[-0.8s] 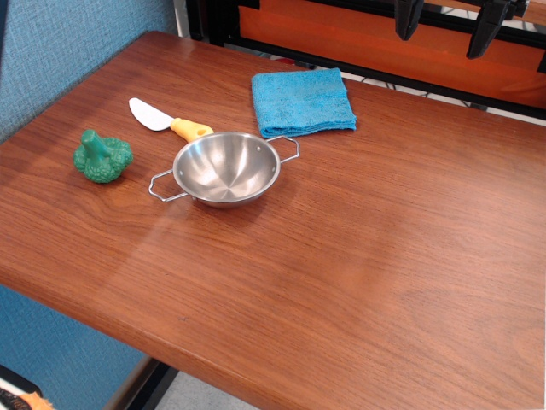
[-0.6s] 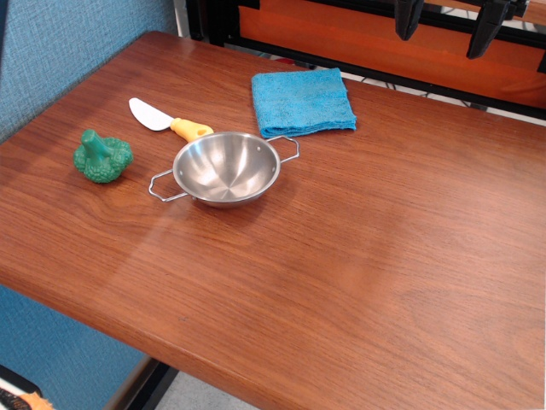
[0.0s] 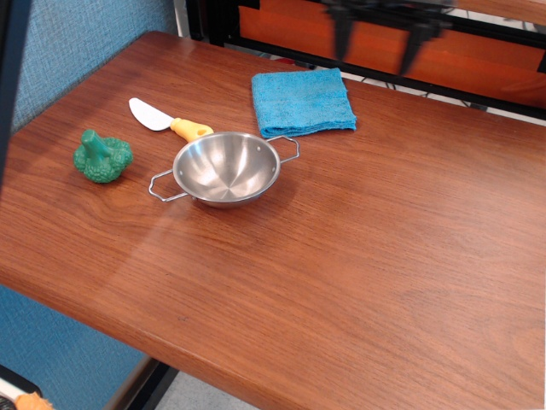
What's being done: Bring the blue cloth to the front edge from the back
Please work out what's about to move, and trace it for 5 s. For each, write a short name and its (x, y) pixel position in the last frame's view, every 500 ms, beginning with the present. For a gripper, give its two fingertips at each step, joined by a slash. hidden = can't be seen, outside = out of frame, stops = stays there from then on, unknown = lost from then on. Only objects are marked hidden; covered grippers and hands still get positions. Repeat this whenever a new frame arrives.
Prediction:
blue cloth: (303, 102) (303, 103) (303, 104) (304, 105) (333, 126) (370, 152) (386, 186) (372, 231) (360, 257) (349, 276) (342, 286)
black robot gripper: (340, 60)/(403, 75) (273, 65)/(329, 73) (267, 88)/(320, 94) (261, 112)/(311, 115) (287, 136)/(338, 142) (321, 162)/(375, 169) (328, 196)/(388, 206) (296, 248)/(361, 263) (277, 284)/(346, 299) (266, 292)/(339, 307) (269, 252)/(343, 269)

